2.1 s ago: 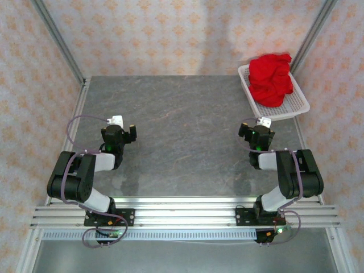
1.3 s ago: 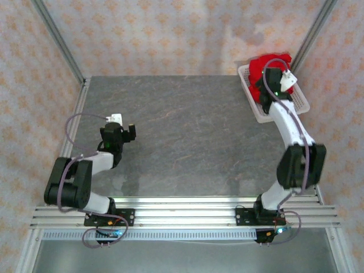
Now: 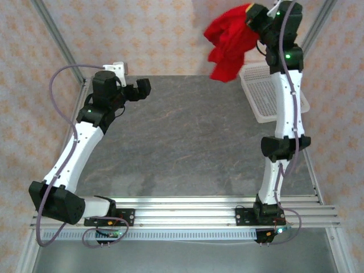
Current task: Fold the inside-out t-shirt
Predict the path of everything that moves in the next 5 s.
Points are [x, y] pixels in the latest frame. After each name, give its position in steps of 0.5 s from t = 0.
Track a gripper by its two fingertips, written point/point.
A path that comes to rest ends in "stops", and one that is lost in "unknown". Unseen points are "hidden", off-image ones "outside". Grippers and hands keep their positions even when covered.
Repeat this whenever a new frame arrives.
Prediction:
red t-shirt: [232, 41] [197, 86] [169, 122] [169, 122] [166, 125] [161, 130] [157, 137] [156, 138] [155, 136] stops
robot's left gripper: [125, 83]/[146, 81] [128, 96]/[146, 90] [144, 119]/[153, 114] [175, 119]/[182, 117] [170, 109]/[170, 109] [130, 141]/[130, 141] [141, 116]/[154, 113] [160, 124]/[161, 124] [128, 93]/[128, 93] [118, 98]/[118, 98] [114, 98]/[114, 98]
robot's right gripper: [250, 8]/[250, 8] [185, 78]/[193, 82] [200, 113]/[209, 117] [196, 116]/[205, 121] [187, 108]/[195, 112] [179, 135]/[179, 135] [188, 122]/[194, 123] [189, 124]/[195, 125] [183, 119]/[190, 119] [167, 124]/[178, 120] [166, 123]/[175, 120]

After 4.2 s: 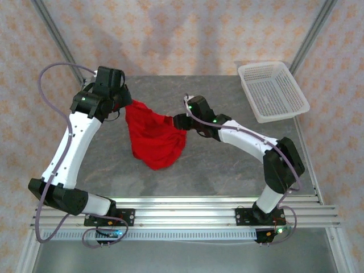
red t-shirt: [154, 135] [153, 135] [151, 135] [152, 105] [162, 65] [154, 114] [151, 138] [149, 145] [148, 145] [150, 144] [152, 140]
robot's left gripper: [121, 96]/[121, 96] [117, 99]/[117, 99] [113, 97]/[113, 97] [83, 78]/[83, 78] [60, 35]/[60, 35] [86, 70]/[86, 70] [91, 121]/[91, 121] [85, 125]/[92, 117] [92, 139]/[101, 130] [109, 147]/[115, 140] [111, 132]/[111, 132]
robot's right gripper: [176, 120]/[185, 118] [169, 124]/[179, 120] [166, 119]/[167, 118] [178, 81]/[178, 81] [207, 19]/[207, 19] [191, 61]/[191, 61] [183, 99]/[190, 99] [187, 102]/[196, 105] [185, 108]/[185, 108] [190, 92]/[190, 92] [194, 95]/[194, 95]

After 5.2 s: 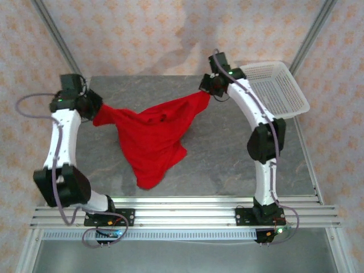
red t-shirt: [154, 135] [155, 80] [173, 102] [170, 106] [166, 110] [163, 114] stops
robot's left gripper: [100, 105]/[100, 105] [43, 54]/[43, 54] outside [73, 65]/[73, 65] [101, 80]/[117, 67] [153, 134]/[166, 152] [153, 143]/[162, 163] [160, 144]/[168, 163] [156, 144]/[168, 163] [164, 141]/[176, 158] [164, 130]/[174, 140]
robot's right gripper: [205, 89]/[205, 89] [254, 42]/[254, 42] outside [241, 45]/[242, 45] [223, 72]/[235, 77] [221, 122]/[233, 128] [187, 146]/[198, 150] [185, 145]/[189, 146] [190, 146]/[190, 146] [189, 132]/[189, 132] [191, 133]/[191, 133]

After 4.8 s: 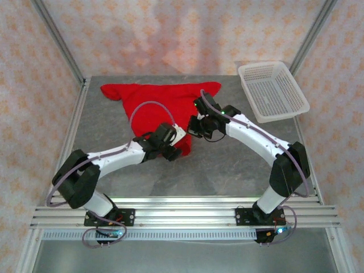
red t-shirt: [162, 112] [165, 113] [165, 112] [165, 112] [166, 112] [166, 114] [168, 121] [169, 128] stops
robot's left gripper: [165, 136]/[178, 149] [151, 117]/[161, 122] [160, 119]/[176, 132] [168, 126]/[184, 137] [150, 113]/[169, 119] [151, 109]/[153, 109] [164, 107]/[164, 107] [163, 107]/[163, 108] [168, 116]/[168, 116] [172, 118]/[173, 118] [174, 114]/[174, 114]
robot's right gripper: [189, 133]/[189, 133] [197, 129]/[197, 129] [199, 128]/[199, 128] [197, 125]/[197, 125] [198, 126]/[198, 126] [210, 124]/[210, 124] [216, 120]/[223, 123] [162, 137]/[172, 132] [200, 121]/[213, 119] [172, 139]/[172, 139] [184, 121]/[184, 121]

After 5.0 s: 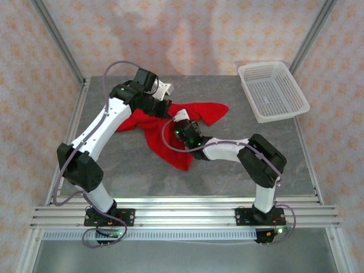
red t-shirt: [169, 129] [173, 132] [182, 126] [189, 123] [190, 123] [189, 122] [184, 122] [185, 128] [179, 133] [177, 133] [184, 131]
robot's left gripper: [174, 115]/[174, 115] [182, 111]/[182, 111] [184, 108]/[185, 108] [187, 108]/[187, 108] [175, 100]/[176, 100] [186, 106]/[186, 106] [184, 94]/[184, 94] [147, 92]/[147, 92] [148, 134]/[149, 134] [140, 116]/[158, 115] [111, 127]/[128, 119]
robot's right gripper: [184, 121]/[184, 121] [166, 118]/[166, 118] [169, 125]/[169, 125] [181, 111]/[181, 111] [188, 126]/[189, 126] [186, 127]/[195, 127] [182, 133]/[187, 132] [184, 142]/[184, 142] [181, 104]/[182, 104] [189, 91]/[189, 91] [209, 84]/[209, 84]

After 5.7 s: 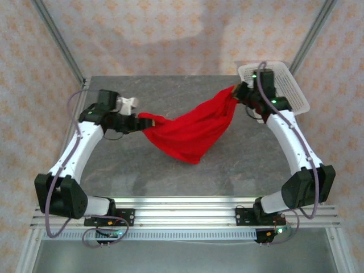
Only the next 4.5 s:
red t-shirt: [193, 129] [200, 133] [206, 136] [225, 135] [222, 134] [205, 135] [195, 133] [195, 130] [194, 130] [192, 126]
robot's left gripper: [141, 127]/[153, 124] [148, 115]/[160, 119] [147, 131]/[162, 137] [130, 144]/[141, 162] [158, 107]/[174, 118] [187, 95]/[200, 107] [201, 93]/[203, 93] [194, 89]/[201, 95] [204, 92]/[204, 92] [197, 86]/[197, 86]
robot's right gripper: [237, 91]/[237, 91] [267, 108]/[267, 109] [257, 109]/[258, 109] [283, 98]/[283, 99] [231, 86]/[231, 86] [212, 80]/[212, 81] [207, 86]/[207, 86] [207, 87]/[208, 88] [209, 89]/[211, 91] [216, 105]/[228, 108]

